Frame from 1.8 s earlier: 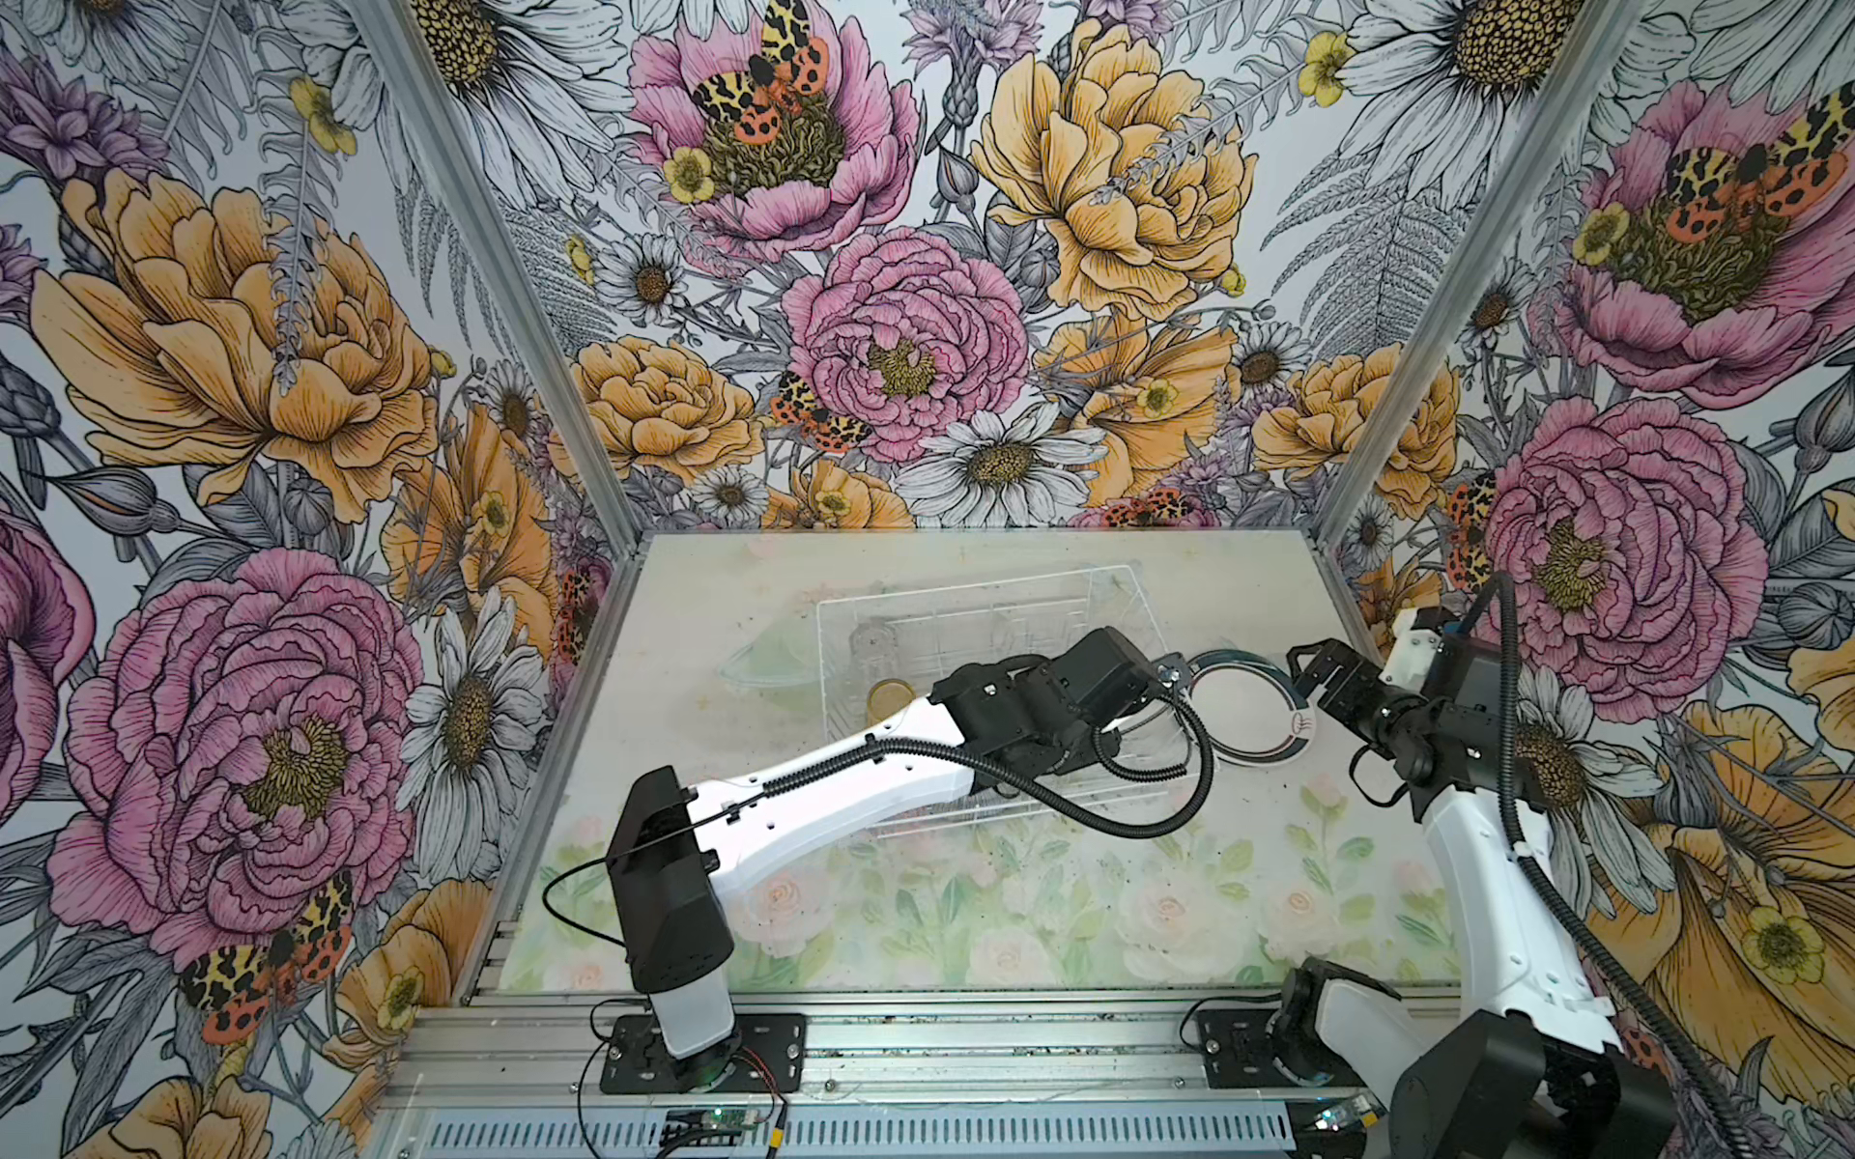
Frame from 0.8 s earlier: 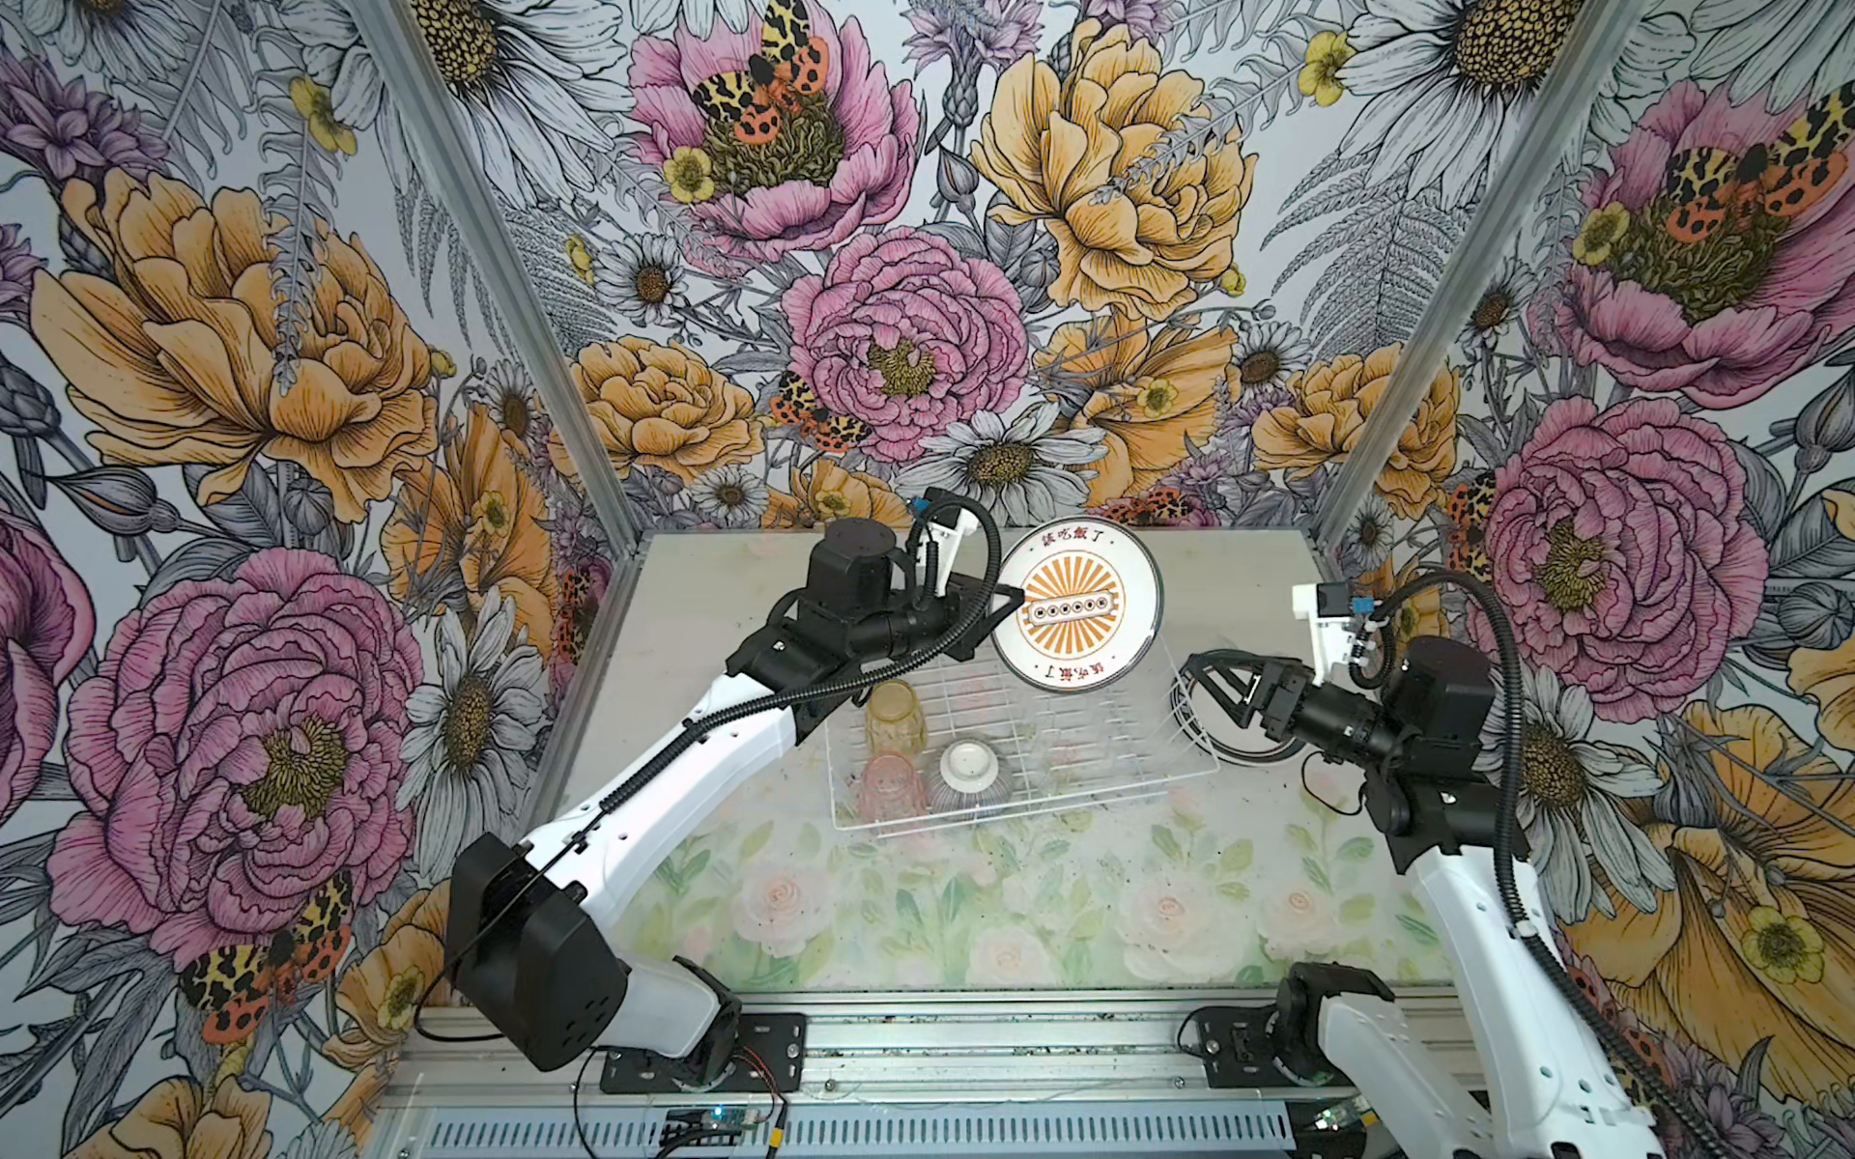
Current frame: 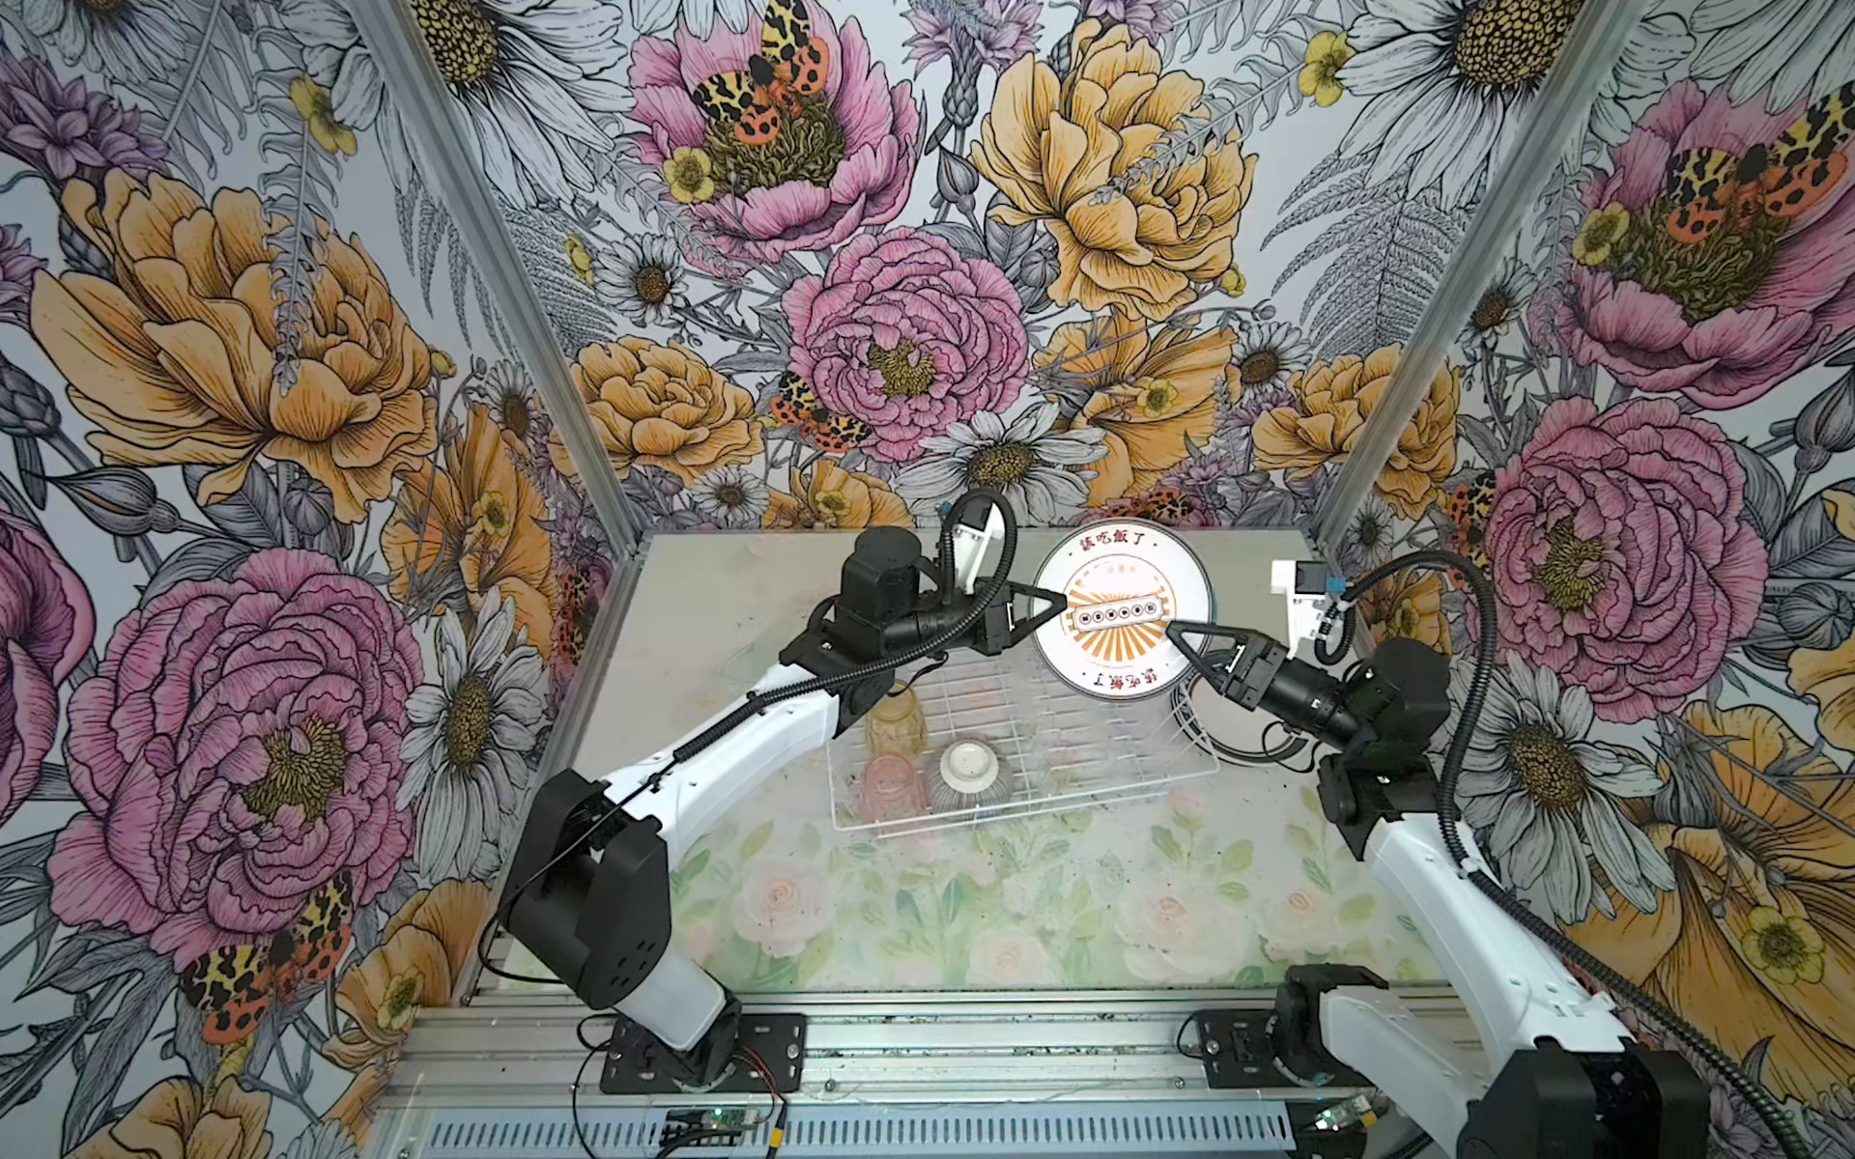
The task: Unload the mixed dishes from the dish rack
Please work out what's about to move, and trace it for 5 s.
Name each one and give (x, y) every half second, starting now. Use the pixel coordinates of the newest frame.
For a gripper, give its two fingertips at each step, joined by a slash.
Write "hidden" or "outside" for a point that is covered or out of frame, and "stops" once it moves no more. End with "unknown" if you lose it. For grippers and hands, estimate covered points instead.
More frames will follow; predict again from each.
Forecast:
white plate with orange sunburst: (1122, 608) (1136, 614) (1162, 591) (1203, 630) (1243, 670) (1273, 702) (1263, 704) (1261, 710) stops
robot's left gripper: (1064, 603)/(1066, 604) (1080, 609)/(1082, 609) (1063, 615)/(1082, 623) (872, 648)/(906, 652) (799, 691)/(833, 689) stops
robot's right gripper: (1169, 626)/(1172, 627) (1165, 621)/(1166, 621) (1194, 596)/(1195, 597) (1352, 627)/(1355, 631) (1312, 704)/(1315, 709) (1296, 715)/(1298, 719) (1283, 712)/(1286, 717) (1280, 725)/(1292, 742) (1285, 729)/(1311, 757) (1275, 717)/(1323, 757) (1255, 708)/(1311, 748)

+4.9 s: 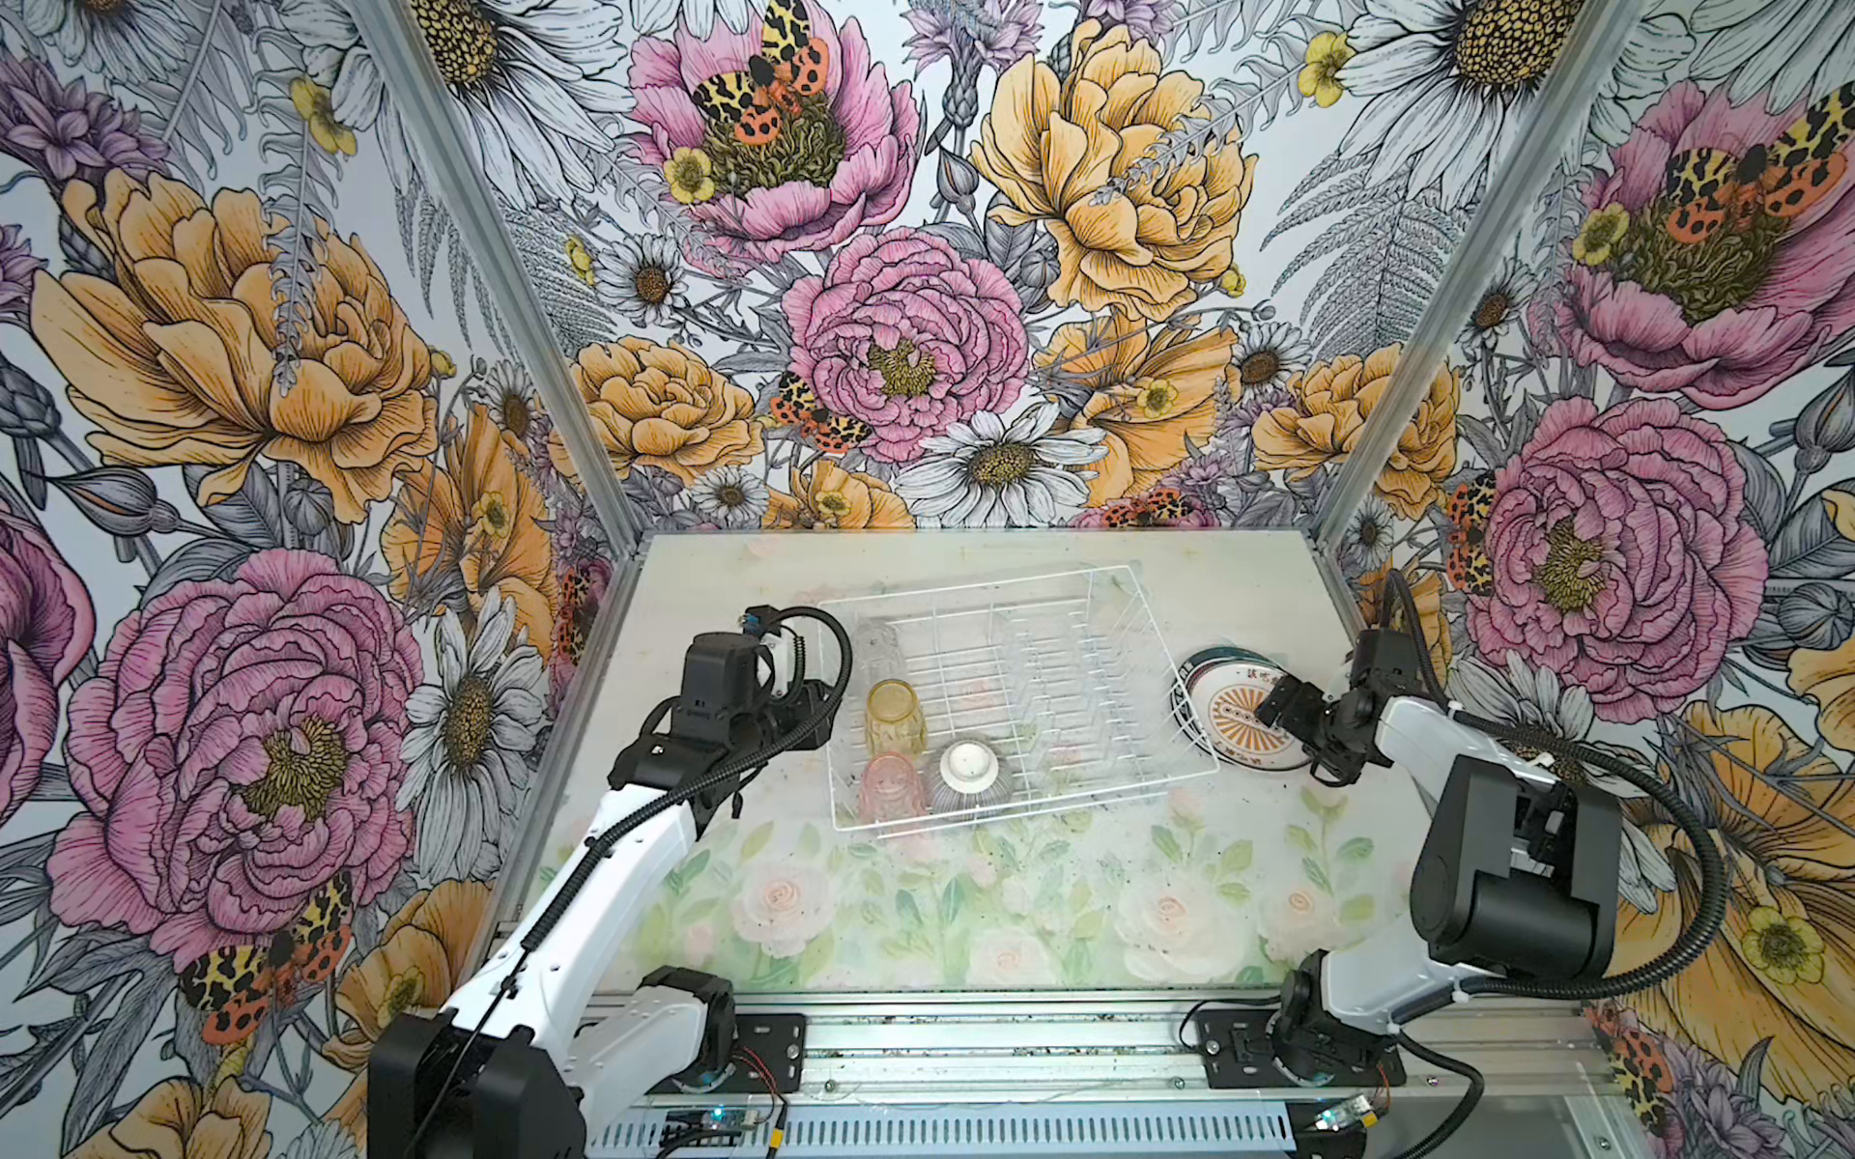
robot's left gripper: (806, 699)/(838, 696) (805, 698)/(838, 696) (805, 698)/(838, 696) (796, 698)/(827, 695) (803, 729)/(825, 725) (823, 719)/(831, 718) (834, 700)/(839, 700) (831, 690)/(849, 687) (821, 669)/(864, 671) (878, 672)/(938, 690) (879, 678)/(946, 700)
robot's right gripper: (1258, 711)/(1312, 751) (1247, 700)/(1305, 739) (1243, 701)/(1304, 740) (1286, 656)/(1350, 696) (1183, 670)/(1221, 682) (1165, 689)/(1195, 698) (1166, 683)/(1185, 688) (1164, 683)/(1192, 691) (1156, 668)/(1203, 678) (1139, 691)/(1186, 699) (1138, 695)/(1186, 703)

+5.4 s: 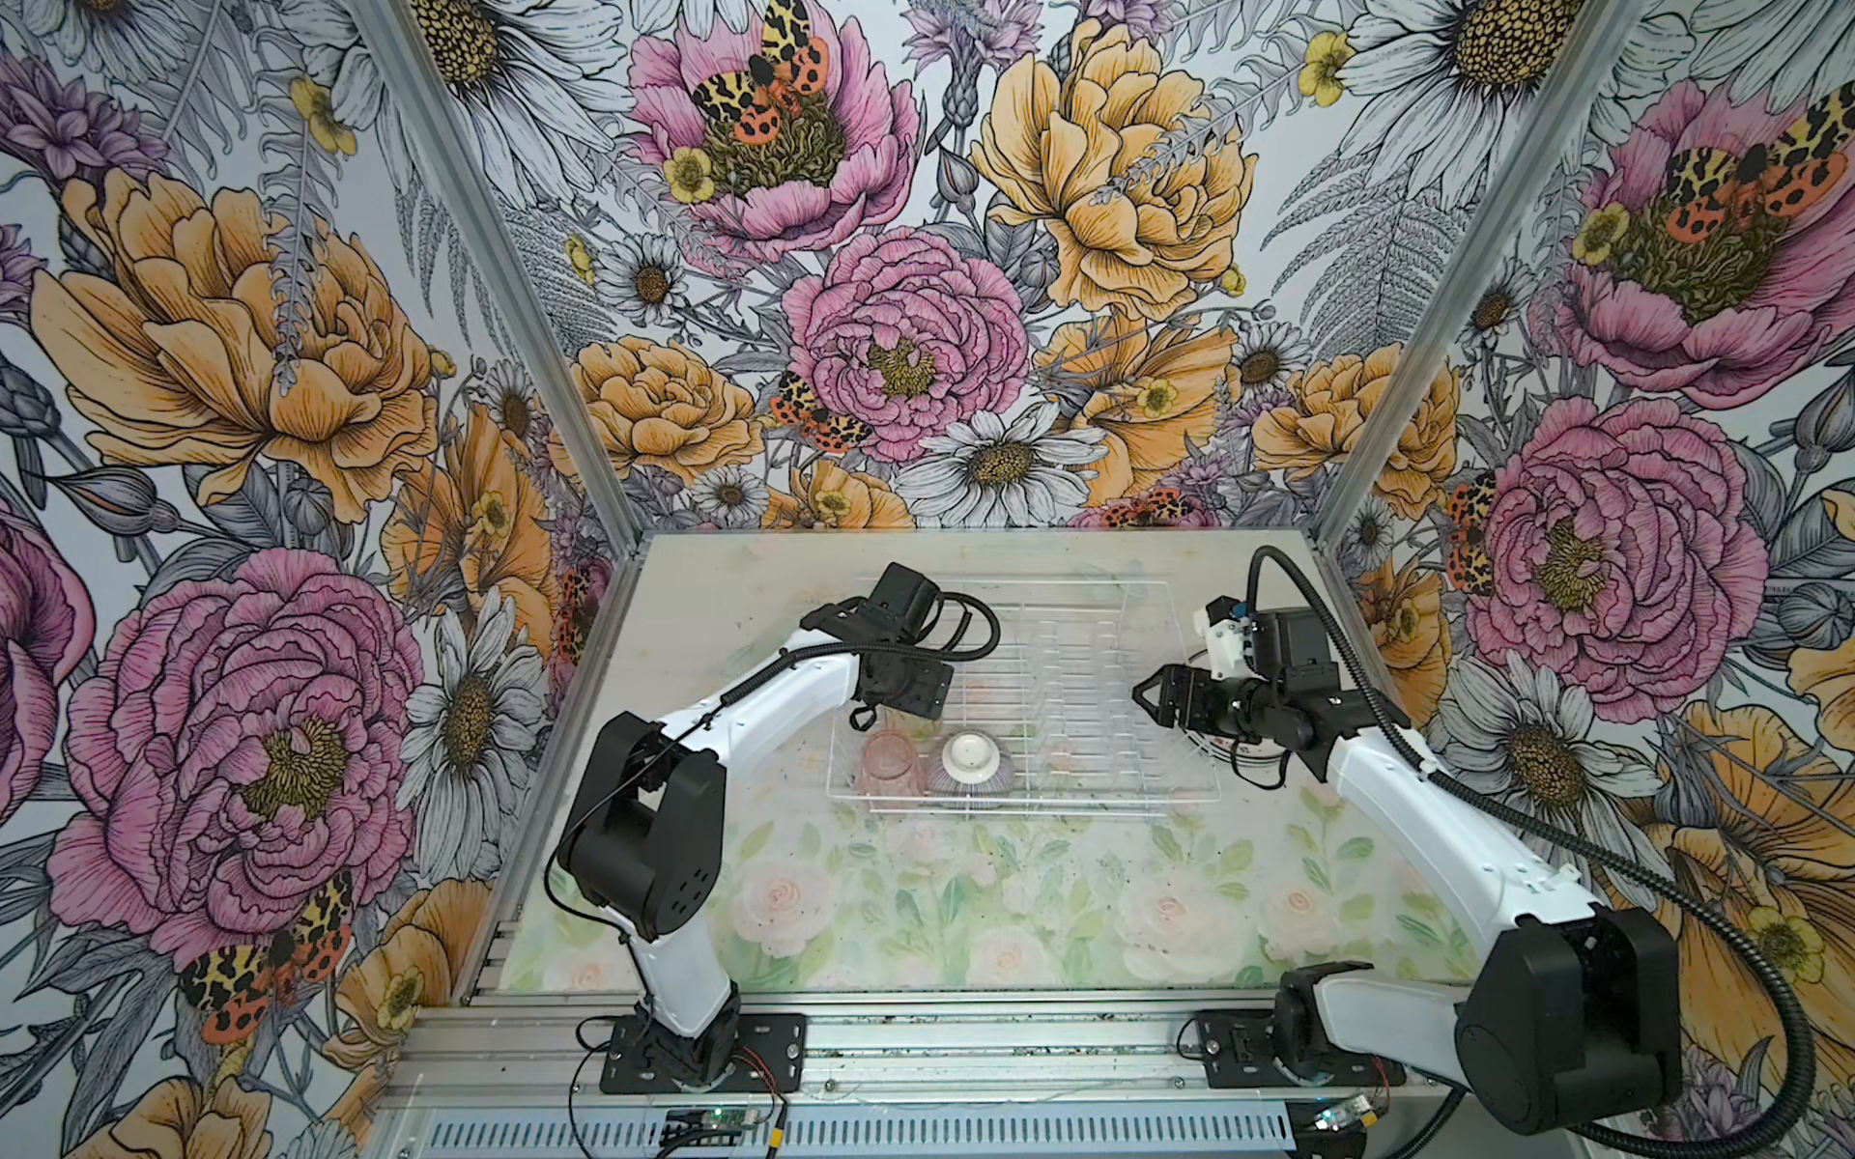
yellow translucent cup: (907, 701) (907, 701) (907, 701) (907, 697) (917, 670) (942, 644) (967, 632) (982, 625) (1005, 648) (1033, 691) (1061, 733)
robot's left gripper: (882, 681)/(937, 698) (886, 683)/(939, 698) (889, 682)/(937, 695) (884, 673)/(933, 687) (878, 647)/(928, 660) (897, 618)/(942, 624) (933, 612)/(967, 613) (948, 604)/(977, 605) (955, 608)/(981, 607) (942, 609)/(978, 614) (845, 657)/(913, 668)
robot's right gripper: (1135, 693)/(1183, 703) (1132, 690)/(1179, 700) (1132, 690)/(1179, 700) (1130, 691)/(1176, 700) (1099, 695)/(1128, 701) (1050, 681)/(1055, 679) (1018, 671)/(1014, 670) (1005, 649)/(1000, 647) (1001, 621)/(1000, 621) (1003, 622)/(1003, 620) (1055, 702)/(1059, 699)

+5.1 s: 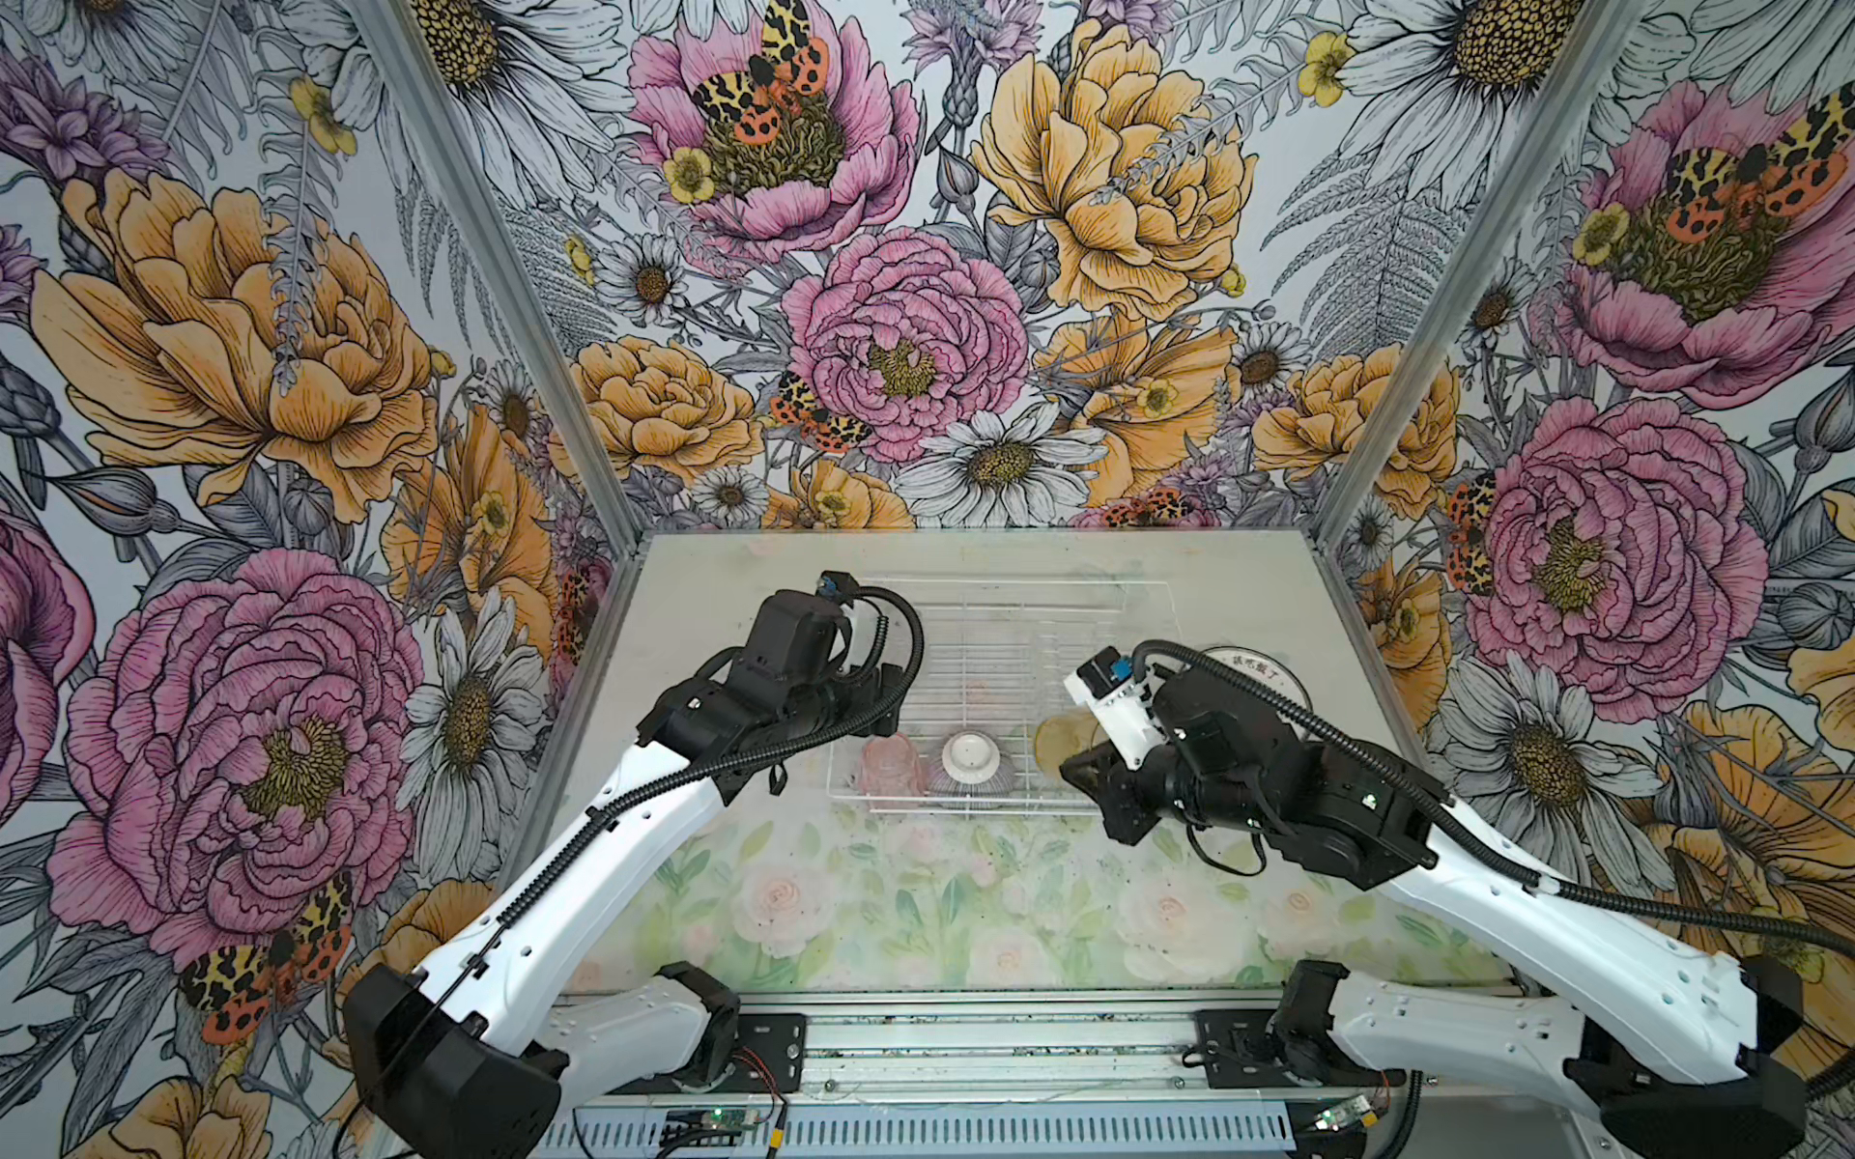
yellow translucent cup: (1067, 742) hidden hidden (1148, 878) stops
pink translucent cup: (890, 765) (890, 765) (890, 765) (890, 765) (890, 765) hidden hidden hidden hidden (948, 686) (977, 671)
robot's left gripper: (835, 675)/(905, 686) (824, 715)/(899, 730) (841, 723)/(914, 737) (850, 728)/(921, 744) (860, 734)/(932, 752) (867, 743)/(939, 765) (860, 757)/(921, 777) (866, 757)/(919, 774) (856, 711)/(911, 723) (920, 665)/(958, 673) (972, 658)/(995, 666)
robot's right gripper: (1066, 766)/(1069, 764) (1131, 925)/(1134, 922) (1133, 915)/(1136, 913) (1117, 902)/(1121, 900) (1100, 905)/(1137, 884) (1097, 848)/(1145, 826) (1106, 827)/(1157, 806) (1111, 825)/(1162, 805) (1055, 813)/(1096, 792) (1028, 765)/(1049, 748) (1009, 712)/(1022, 696)

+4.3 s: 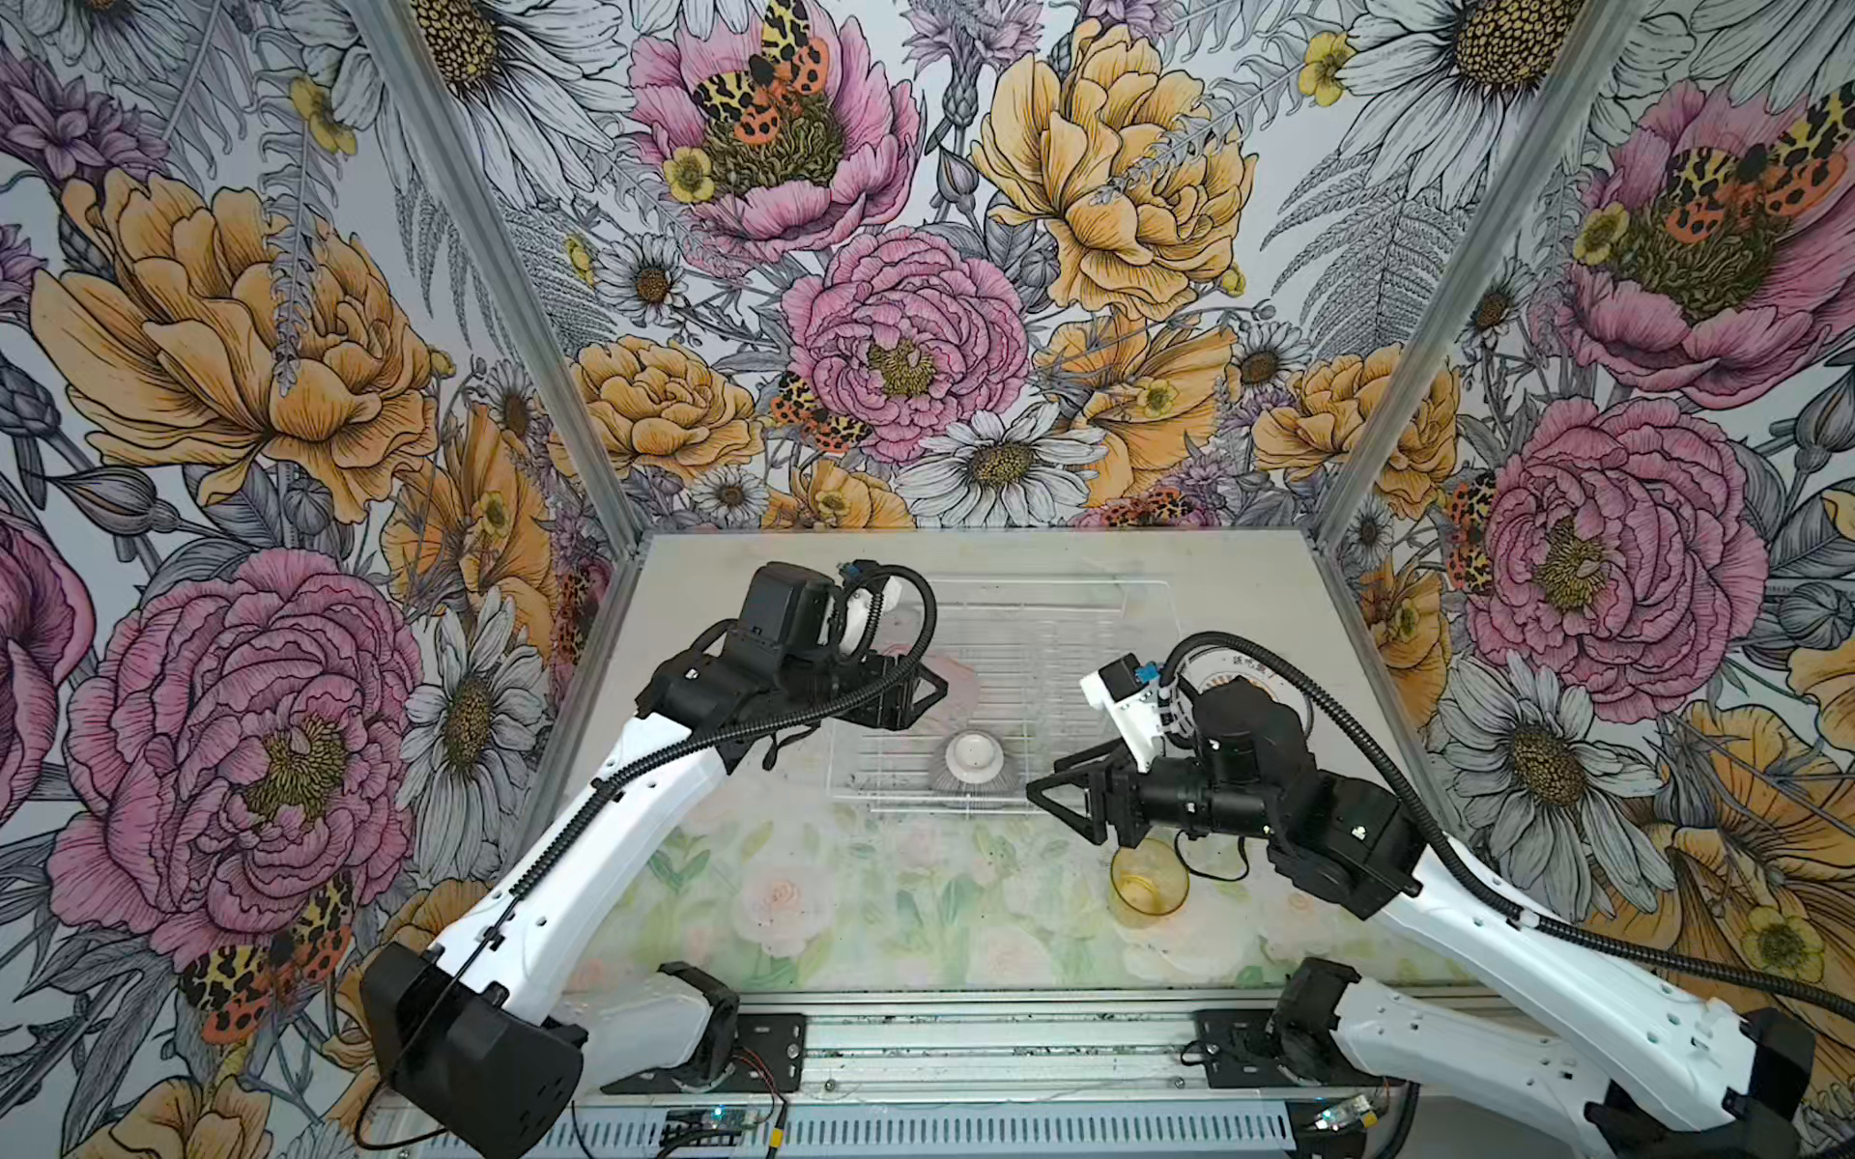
pink translucent cup: (936, 693) (965, 677) (994, 661) (1021, 653) (1035, 669) hidden hidden hidden hidden hidden (1055, 872)
robot's left gripper: (893, 679)/(941, 690) (952, 661)/(979, 668) (986, 659)/(1007, 666) (994, 655)/(1017, 668) (879, 629)/(943, 646) (820, 659)/(896, 664) (817, 663)/(893, 669) (816, 664)/(891, 669) (825, 672)/(900, 680) (839, 662)/(914, 675) (857, 621)/(923, 637)
robot's right gripper: (1030, 788)/(1056, 768) (1021, 725)/(1034, 708) (1007, 687)/(1013, 676) (1012, 676)/(1013, 674) (1012, 737)/(1014, 734) (1018, 918)/(1021, 914) (1032, 934)/(1035, 930) (1036, 916)/(1039, 912) (1028, 914)/(1048, 881) (1063, 774)/(1107, 740) (1086, 745)/(1134, 714)

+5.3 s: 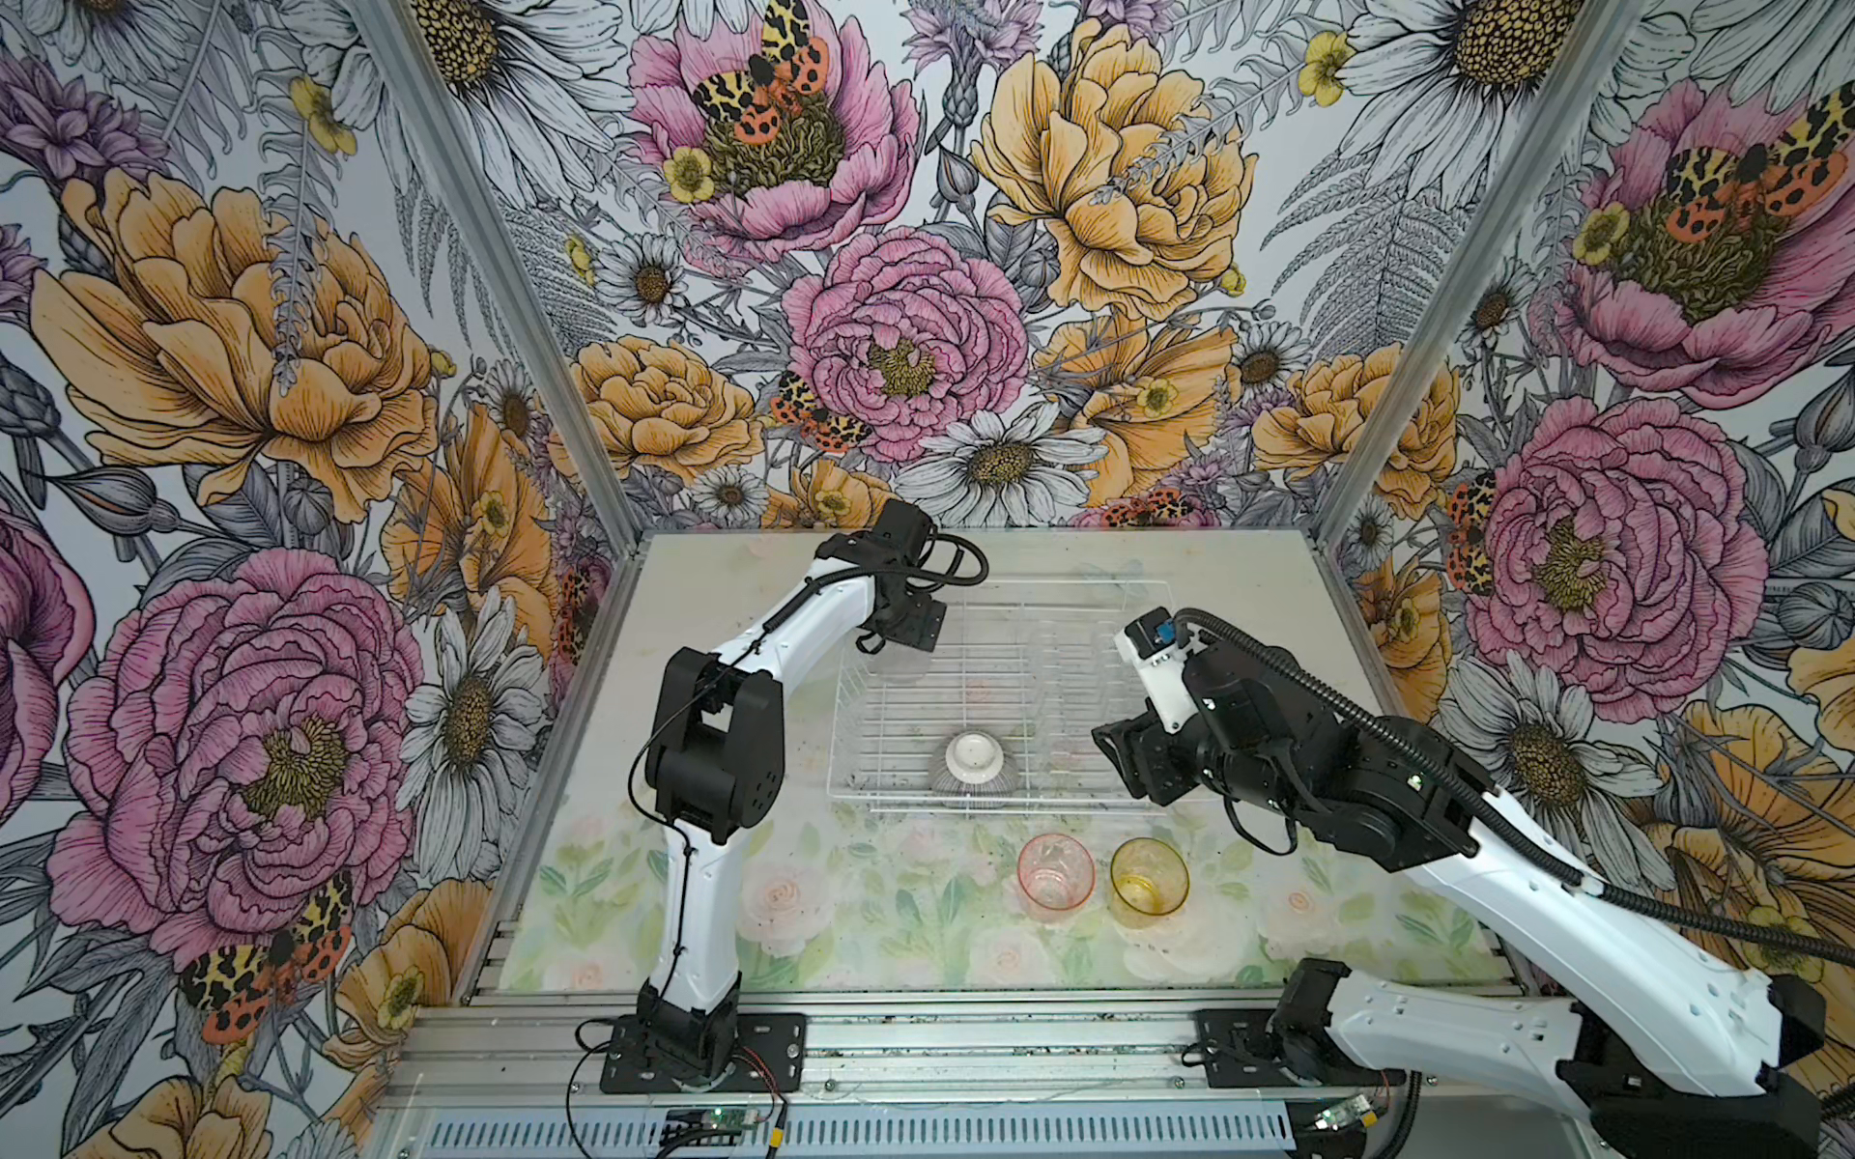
clear cup: hidden hidden hidden (956, 591) (1000, 600) (1017, 603) (1019, 599) (1020, 597) hidden hidden hidden
robot's left gripper: (863, 617)/(925, 635) (876, 624)/(918, 636) (876, 624)/(918, 631) (916, 583)/(949, 585) (963, 599)/(984, 600) (987, 604)/(1005, 607) (988, 605)/(1013, 612) (851, 583)/(915, 593) (805, 619)/(879, 620) stops
robot's right gripper: (1097, 733)/(1148, 704) (1099, 722)/(1151, 696) (1054, 720)/(1094, 703) (1029, 690)/(1044, 682) (1022, 648)/(1028, 638) (1020, 614)/(1021, 610) (1025, 614)/(1026, 612) (981, 707)/(984, 704) (946, 914)/(948, 909) (963, 925)/(964, 920) (969, 922)/(969, 916)

